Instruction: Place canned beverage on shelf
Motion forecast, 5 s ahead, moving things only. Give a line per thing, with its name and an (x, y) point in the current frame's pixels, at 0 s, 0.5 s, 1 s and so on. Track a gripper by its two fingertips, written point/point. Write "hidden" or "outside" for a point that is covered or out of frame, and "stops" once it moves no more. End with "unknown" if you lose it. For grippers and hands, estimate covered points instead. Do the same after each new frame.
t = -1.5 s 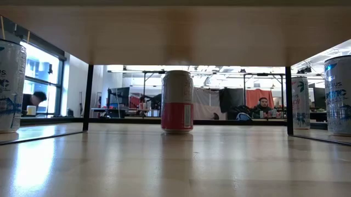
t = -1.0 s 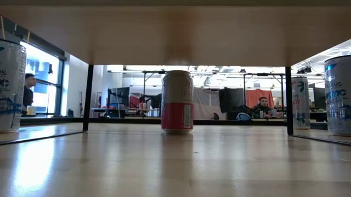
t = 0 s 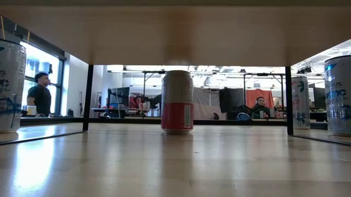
black robot gripper: outside outside outside outside outside outside outside (185, 63)/(181, 76) (181, 65)/(179, 79) (172, 78)/(176, 89) (169, 95)/(173, 100)

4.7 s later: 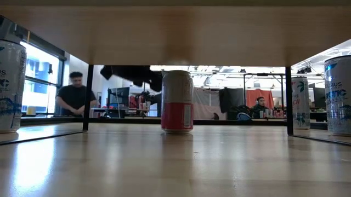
pink and white beverage can: (177, 102) (178, 102) (179, 102) (179, 101) (179, 101) (177, 101) (179, 101) (189, 103) (198, 104) (199, 104) (200, 102)
black robot gripper: (168, 86)/(175, 94) (168, 94)/(174, 100) (166, 97)/(175, 102) (165, 106)/(175, 106) (165, 112)/(174, 110) (169, 119)/(173, 113) (175, 119)/(175, 113) (183, 114)/(181, 110) (192, 110)/(187, 107) (204, 109)/(195, 107) (213, 110)/(201, 108)

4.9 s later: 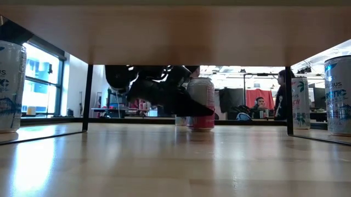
pink and white beverage can: (201, 105) (197, 91) (187, 67) hidden hidden hidden hidden hidden hidden hidden hidden
black robot gripper: (214, 113)/(202, 110) (210, 101)/(199, 100) (200, 77)/(189, 78) outside outside outside outside outside outside outside outside

